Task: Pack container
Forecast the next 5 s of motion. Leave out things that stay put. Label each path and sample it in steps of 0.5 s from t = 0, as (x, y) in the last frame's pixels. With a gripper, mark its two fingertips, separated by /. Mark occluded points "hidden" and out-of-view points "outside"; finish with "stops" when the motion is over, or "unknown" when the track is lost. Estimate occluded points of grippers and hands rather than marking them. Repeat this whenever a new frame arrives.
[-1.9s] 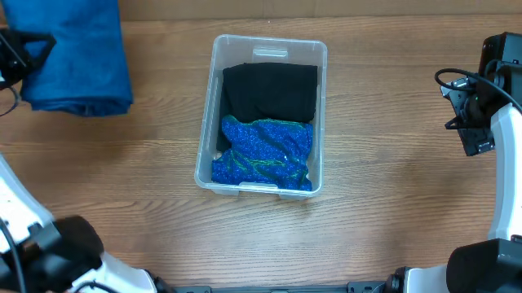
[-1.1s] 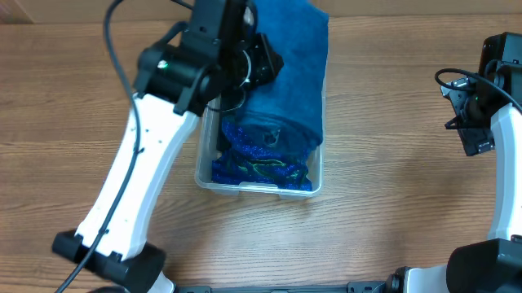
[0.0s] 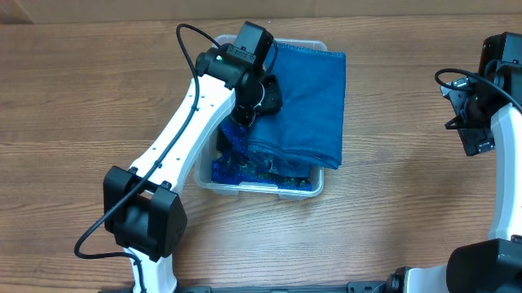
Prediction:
folded blue denim cloth: (298, 107) (274, 112) (265, 114) stops
robot's left gripper: (269, 111)/(276, 109) (219, 126)/(256, 115) (218, 56)/(225, 56) (250, 75)/(250, 75) (248, 69)/(248, 69) (260, 91)/(260, 92) (279, 80)/(279, 80) (252, 94)/(258, 94) (240, 126)/(262, 126) (262, 97)/(269, 97) (200, 85)/(251, 93)

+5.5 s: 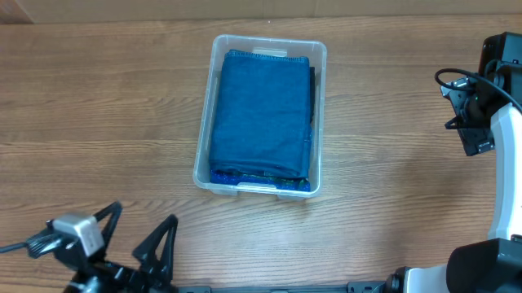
robot's left gripper: (122, 200)/(173, 212) (161, 209)/(206, 216) (153, 174)/(197, 183) (142, 168)/(188, 175) stops
robot's right gripper: (454, 102)/(472, 144) (454, 102)/(472, 144) (454, 102)/(472, 144) (454, 102)/(472, 144) (454, 102)/(472, 144) (463, 98)/(479, 143) (511, 154)/(520, 204) (412, 153)/(437, 172) (393, 157)/(427, 162) (392, 160)/(426, 168) (392, 160)/(426, 168)

